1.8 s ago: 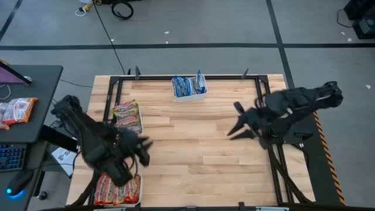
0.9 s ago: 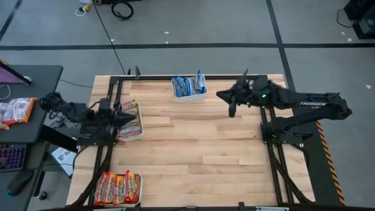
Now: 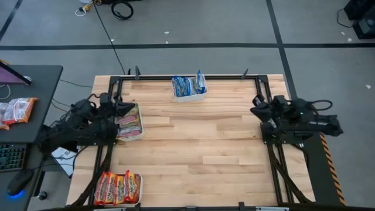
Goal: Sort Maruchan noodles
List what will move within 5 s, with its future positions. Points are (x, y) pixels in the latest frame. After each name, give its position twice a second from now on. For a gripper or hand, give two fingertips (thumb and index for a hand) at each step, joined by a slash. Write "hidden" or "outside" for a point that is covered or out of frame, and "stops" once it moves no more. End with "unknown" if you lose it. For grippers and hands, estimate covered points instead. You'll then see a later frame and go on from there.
robot's left gripper: (136, 104)/(136, 104) (143, 109)/(143, 109) (144, 124)/(144, 124) (145, 123)/(145, 123) (146, 116)/(146, 117) (146, 117)/(146, 117) (146, 118)/(146, 118) (146, 118)/(146, 118) (146, 118)/(146, 118) (146, 123)/(146, 123) (146, 125)/(146, 125)
robot's right gripper: (248, 109)/(248, 109) (245, 116)/(245, 115) (236, 135)/(235, 134) (234, 137)/(234, 136) (234, 137)/(234, 136) (234, 137)/(234, 136) (234, 131)/(234, 130) (232, 121)/(232, 120) stops

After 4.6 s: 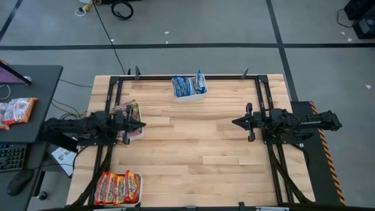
black computer mouse: (20, 182) (18, 183) (16, 183) (14, 184) (15, 185) (16, 186) (16, 186) (16, 186) (15, 187) (16, 189) (17, 191)
human hand: outside outside outside (1, 184)/(8, 179) (1, 186)/(11, 179) (1, 188)/(13, 179) (1, 188)/(13, 179) (1, 188)/(13, 180) (1, 188)/(14, 180) (1, 190)/(15, 182) (1, 191)/(14, 186)

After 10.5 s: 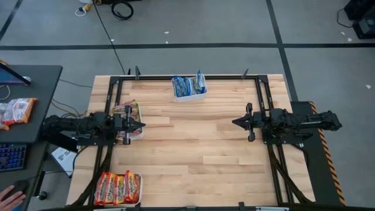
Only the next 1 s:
human hand: (1, 193)/(13, 186) (0, 197)/(11, 190) (0, 198)/(9, 192)

